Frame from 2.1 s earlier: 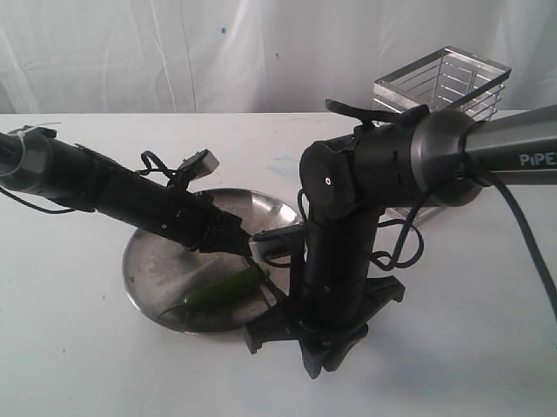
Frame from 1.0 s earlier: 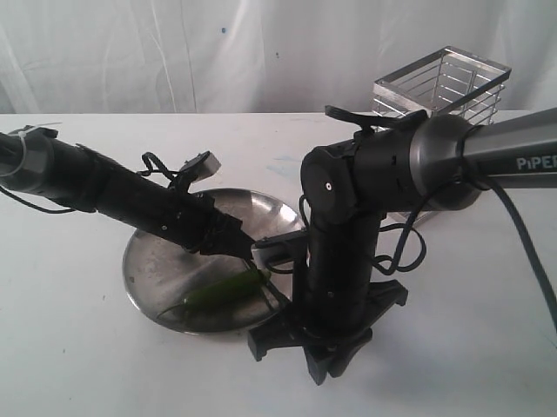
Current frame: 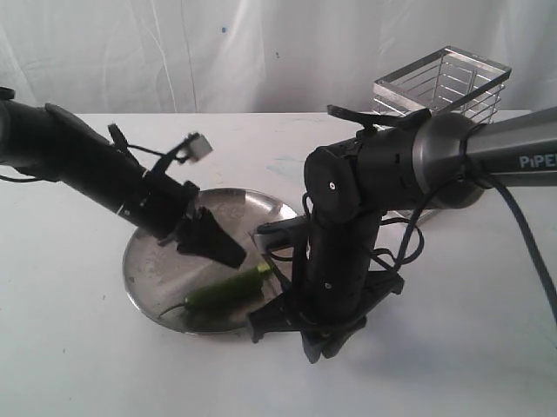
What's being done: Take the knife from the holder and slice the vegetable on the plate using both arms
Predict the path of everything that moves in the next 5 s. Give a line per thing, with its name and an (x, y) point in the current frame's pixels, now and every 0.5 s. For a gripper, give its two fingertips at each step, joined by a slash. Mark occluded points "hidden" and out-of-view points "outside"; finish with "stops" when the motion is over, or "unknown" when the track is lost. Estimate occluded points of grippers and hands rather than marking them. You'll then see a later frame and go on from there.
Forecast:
black knife: (286, 283) (288, 254) (319, 230) (305, 224) (303, 219) (301, 218) (298, 215) (291, 208) (277, 206) (246, 215) (238, 241)
green cucumber: (222, 290) (222, 290) (222, 289) (218, 280) (209, 263) (198, 256) (186, 239) (185, 242) stops
round steel plate: (218, 260) (218, 260) (218, 260) (217, 237) (215, 235) (209, 244) stops
thin cucumber end slice: (265, 270) (265, 270) (265, 269) (252, 263) (268, 268) (259, 282) (259, 282) (260, 281) (260, 282) (260, 282) hidden
robot's left gripper: (240, 258)/(241, 258) (221, 269)/(222, 270) (231, 279)/(241, 310) (226, 287)/(230, 300) (230, 239)/(240, 272) (214, 235)/(227, 269) (201, 217)/(210, 239) (201, 222)/(212, 242) (198, 192)/(223, 226) (143, 160)/(146, 159) (209, 166)/(211, 165)
robot's right gripper: (308, 361)/(323, 355) (315, 336)/(330, 330) (348, 312)/(363, 306) (332, 307)/(347, 302) (327, 301)/(342, 296) (326, 301)/(341, 295) (322, 300)/(337, 294) (311, 293)/(326, 289) (298, 290)/(313, 287) (241, 288)/(257, 287) (234, 321)/(250, 319)

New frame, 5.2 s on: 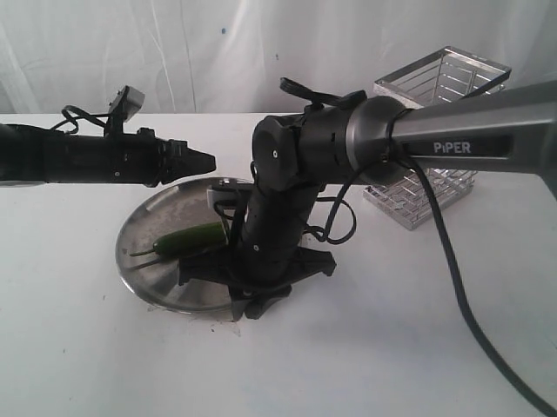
black knife: (234, 252) (230, 253) (227, 253) (224, 253) (224, 253) (229, 264) (236, 280) (246, 286) (250, 255) (252, 229) (243, 208)
robot's left gripper: (212, 165)/(213, 164) (212, 163)/(213, 162) (219, 182)/(220, 181) (221, 199)/(222, 198) (218, 219)/(219, 218) (219, 224)/(220, 223) (218, 227)/(220, 226) (223, 214)/(224, 213) (199, 142)/(200, 141) (184, 125)/(184, 123) (167, 126)/(168, 124)
robot's right gripper: (233, 319)/(249, 318) (228, 319)/(244, 317) (223, 321)/(239, 320) (223, 320)/(239, 319) (222, 317)/(238, 316) (239, 340)/(255, 336) (248, 346)/(264, 342) (267, 368)/(283, 363) (253, 327)/(269, 323) (251, 290)/(265, 288) (243, 271)/(258, 269)

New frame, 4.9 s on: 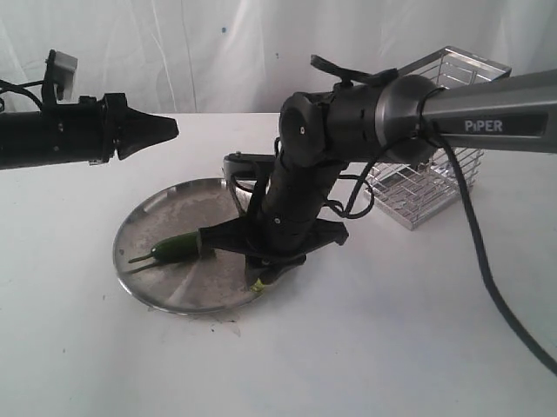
black knife: (245, 221) (237, 207) (229, 206) (225, 227) (221, 244) stops
robot's left gripper: (174, 130)/(175, 128) (85, 109)/(88, 108) (62, 154)/(65, 153) (69, 158)/(72, 157) (15, 204)/(19, 203) (57, 207)/(60, 207) (57, 207)/(60, 207) (57, 207)/(60, 207) (56, 207)/(59, 206) (55, 207)/(58, 206) outside
robot's right gripper: (244, 284)/(259, 282) (258, 219)/(274, 215) (237, 270)/(251, 267) (229, 269)/(252, 265) outside outside outside outside outside stops

